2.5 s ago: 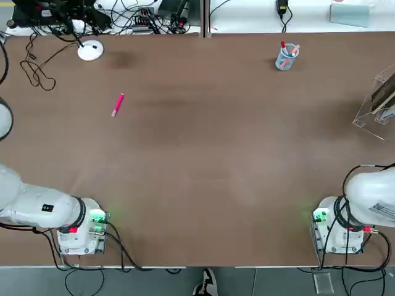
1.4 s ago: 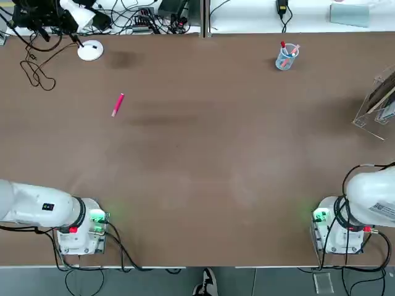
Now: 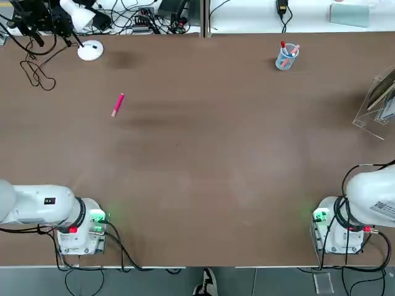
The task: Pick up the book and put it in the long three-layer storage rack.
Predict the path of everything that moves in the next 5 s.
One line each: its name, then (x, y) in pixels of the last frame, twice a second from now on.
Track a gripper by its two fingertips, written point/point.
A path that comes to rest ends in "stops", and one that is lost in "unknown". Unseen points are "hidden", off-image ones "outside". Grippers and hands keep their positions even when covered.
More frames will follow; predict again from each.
left gripper: (42, 46)/(70, 46) (40, 41)/(67, 41) (35, 36)/(63, 36) (33, 34)/(61, 35) stops
right gripper: outside outside outside outside outside outside (388, 59)/(394, 64) (379, 53)/(394, 58) (370, 48)/(392, 52) (359, 43)/(381, 45) (349, 41)/(370, 41)

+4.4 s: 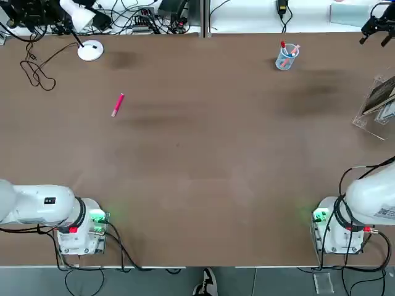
right gripper: (361, 44)/(383, 46) (351, 41)/(372, 42) (339, 40)/(360, 40) (329, 37)/(351, 38) (327, 33)/(350, 33) (325, 30)/(349, 28) (335, 22)/(362, 21) (341, 20)/(369, 19) (347, 19)/(375, 18) (352, 18)/(381, 17) (352, 18)/(381, 18)

